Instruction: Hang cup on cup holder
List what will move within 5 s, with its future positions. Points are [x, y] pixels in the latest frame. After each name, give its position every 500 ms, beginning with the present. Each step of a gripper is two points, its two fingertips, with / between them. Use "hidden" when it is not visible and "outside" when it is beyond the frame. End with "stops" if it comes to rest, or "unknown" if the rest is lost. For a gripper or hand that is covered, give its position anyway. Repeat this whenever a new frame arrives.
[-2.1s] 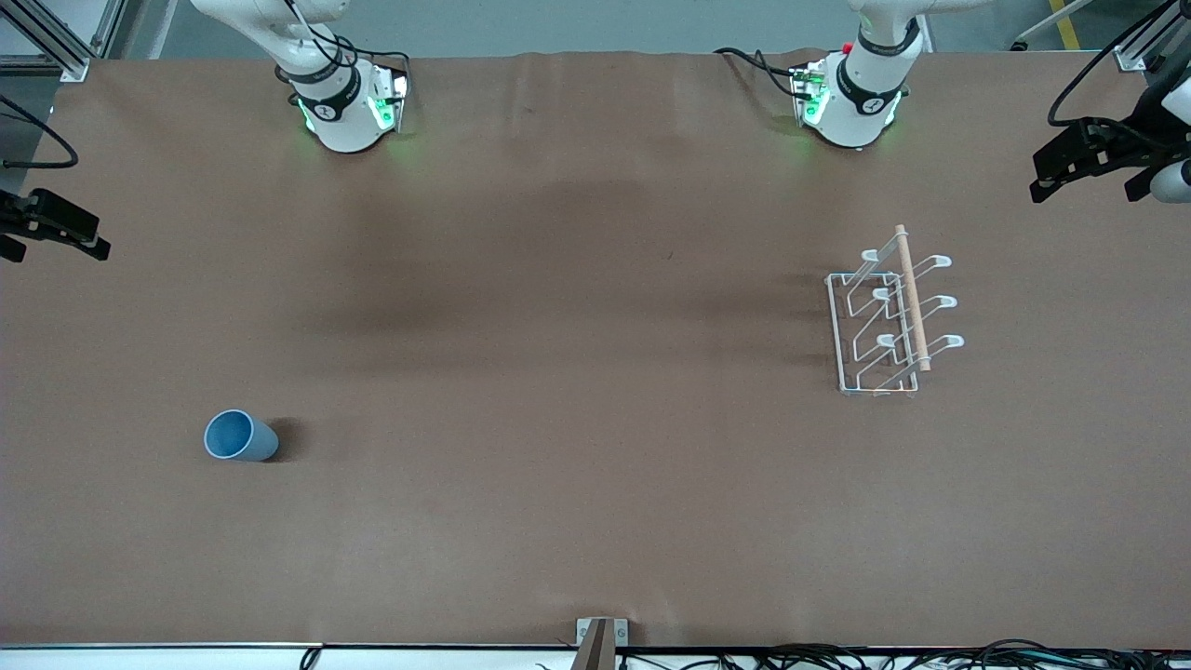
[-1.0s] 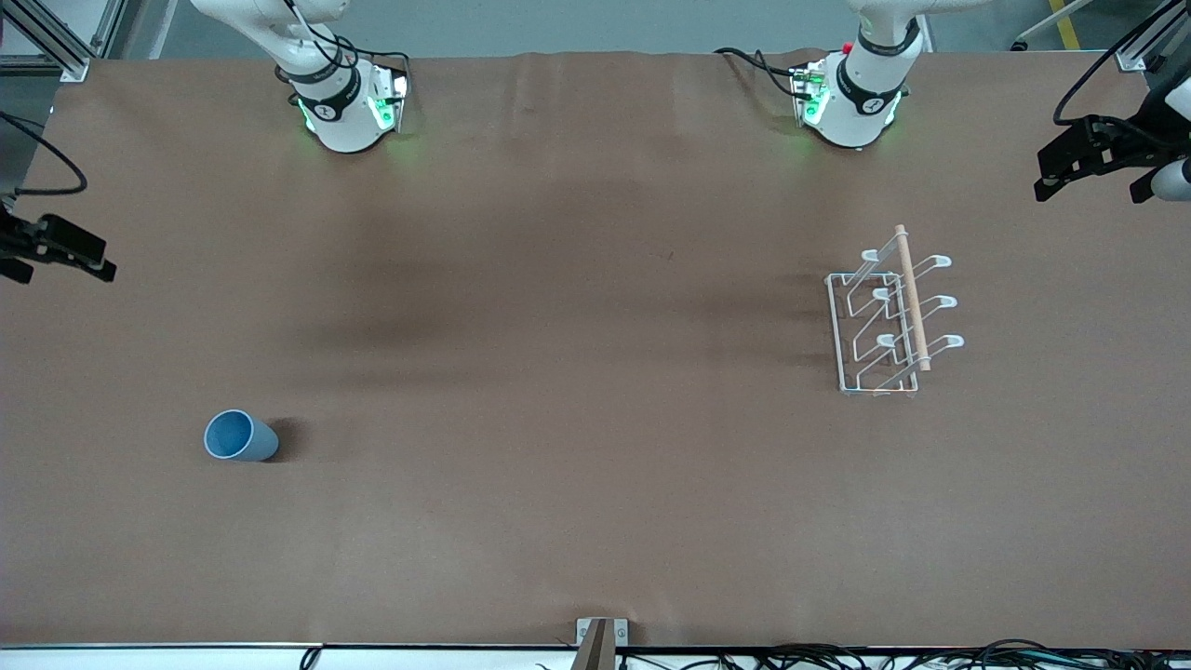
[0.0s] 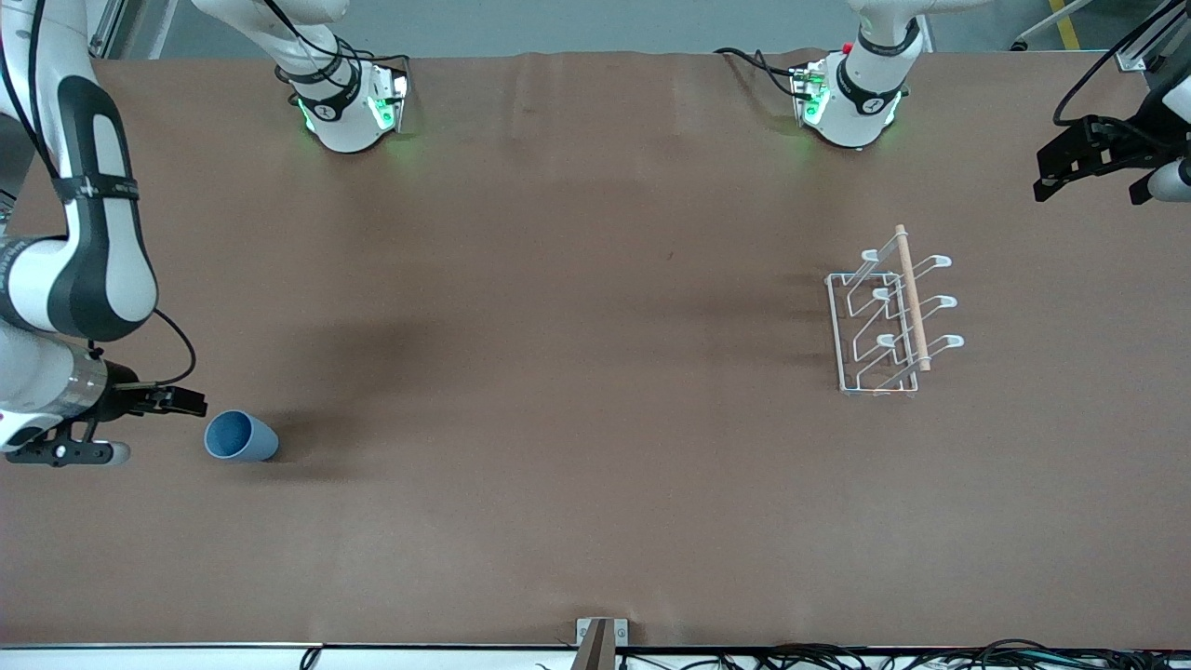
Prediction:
blue cup: [240, 435] [241, 436] [242, 437] [244, 437] [249, 418] [322, 355] [409, 318] [472, 306] [490, 320] [495, 317] [495, 309]
robot's left gripper: [1040, 195]/[1129, 197] [1044, 200]/[1133, 202] [1048, 199]/[1137, 201] [1046, 196]/[1134, 197] [1044, 196]/[1132, 197] [1045, 196]/[1133, 197] [957, 185]/[1031, 208] [735, 187]/[792, 236] [610, 180]/[647, 242] [565, 222]/[590, 278] [536, 244]/[556, 298]
robot's right gripper: [143, 409]/[200, 410] [167, 423]/[217, 424] [194, 434]/[231, 435] [210, 438]/[215, 437] [214, 419]/[217, 419] [285, 360]/[287, 359] [379, 323]/[380, 323] [443, 312]/[444, 311] [468, 327]/[468, 327] [472, 318]/[472, 318] [473, 314]/[473, 314]

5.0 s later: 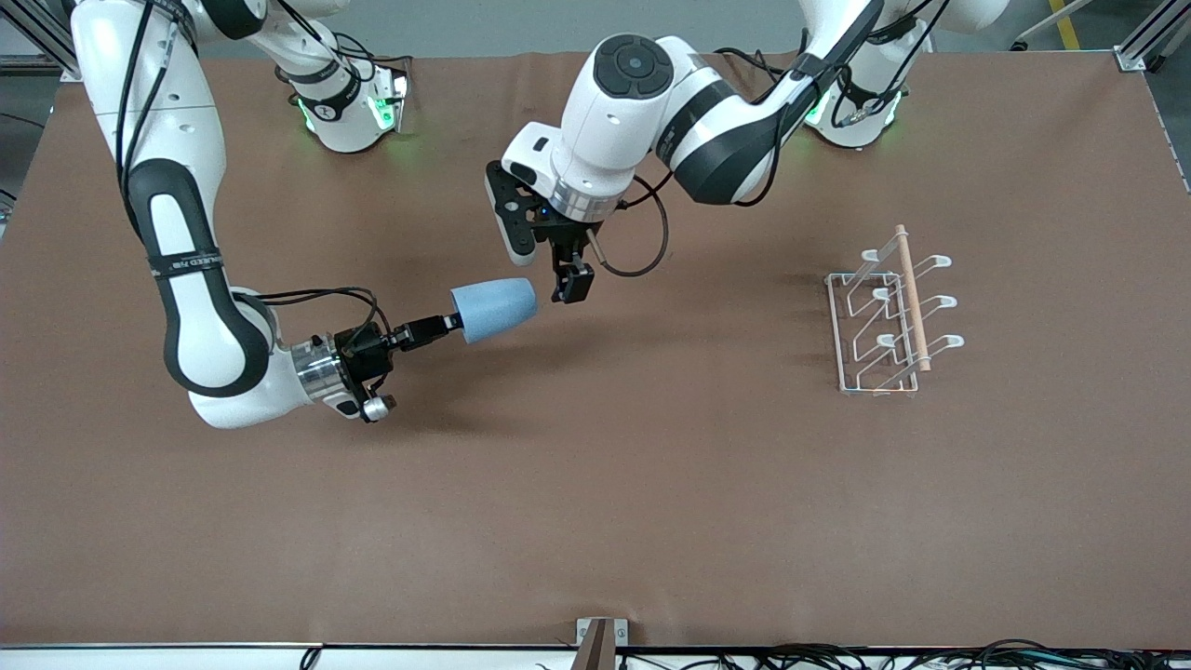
blue cup: [495, 309] [495, 309] [491, 311] [486, 316] [493, 308] [500, 298] [580, 297] [684, 298] [786, 309] [848, 306] [879, 303]
robot's left gripper: [537, 243]/[557, 297] [517, 262]/[536, 316] [505, 278]/[523, 331] [491, 291]/[506, 340] [494, 306]/[505, 343] [507, 291]/[518, 329] [559, 261]/[571, 299] [687, 273]/[706, 313] [798, 284]/[818, 326] [865, 288]/[874, 331] [897, 274]/[902, 317]
robot's right gripper: [473, 314]/[473, 314] [473, 314]/[473, 314] [472, 315]/[472, 315] [470, 318]/[470, 317] [469, 318]/[469, 317] [464, 321]/[466, 322] [434, 340]/[449, 338] [329, 362]/[378, 353] [201, 333]/[271, 322] [150, 315]/[221, 308] [126, 319]/[201, 312]

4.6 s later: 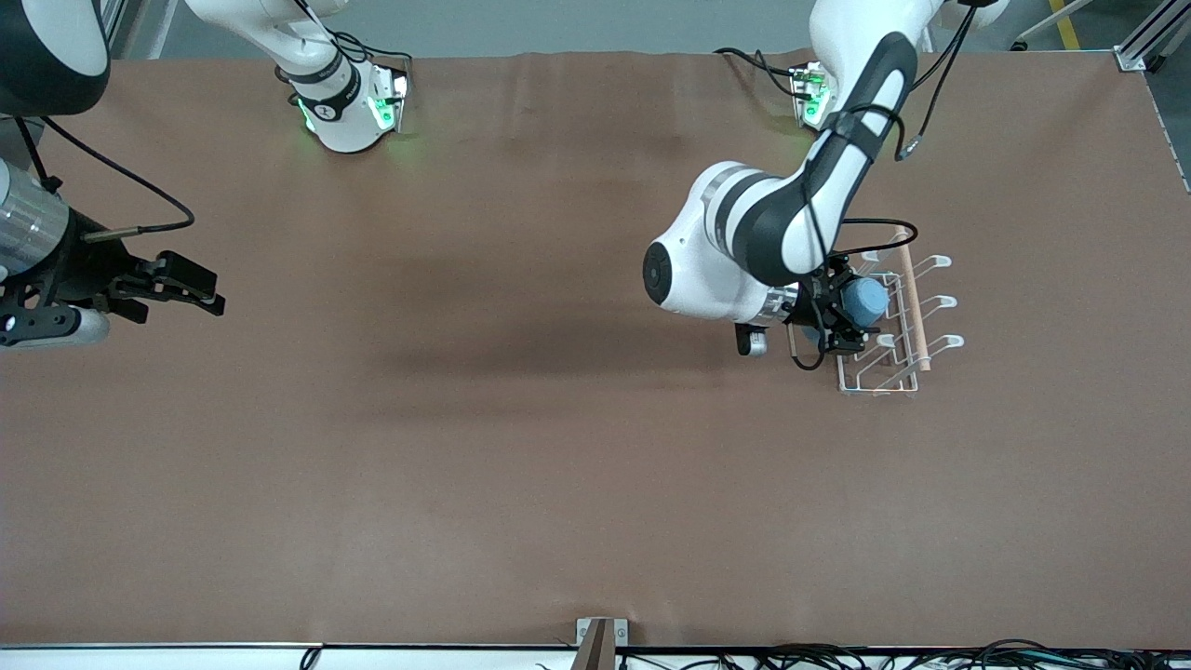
blue cup: [854, 305] [881, 302] [904, 301] [899, 309] [895, 317] [881, 334] [871, 345] stops
robot's left gripper: [869, 286]/[877, 330] [902, 274]/[907, 317] [921, 281]/[930, 323] [914, 291]/[924, 332] [914, 301]/[923, 340] [908, 305]/[921, 352] [910, 304]/[930, 353] [921, 303]/[980, 343] [986, 287]/[1076, 298] [1011, 257]/[1100, 254] [1009, 213]/[1094, 209]
robot's right gripper: [149, 315]/[219, 308] [124, 319]/[199, 312] [125, 309]/[202, 299] [119, 291]/[196, 281] [121, 280]/[198, 268] [123, 249]/[201, 232] [93, 247]/[177, 232] [96, 255]/[180, 240] [100, 276]/[182, 262] stops

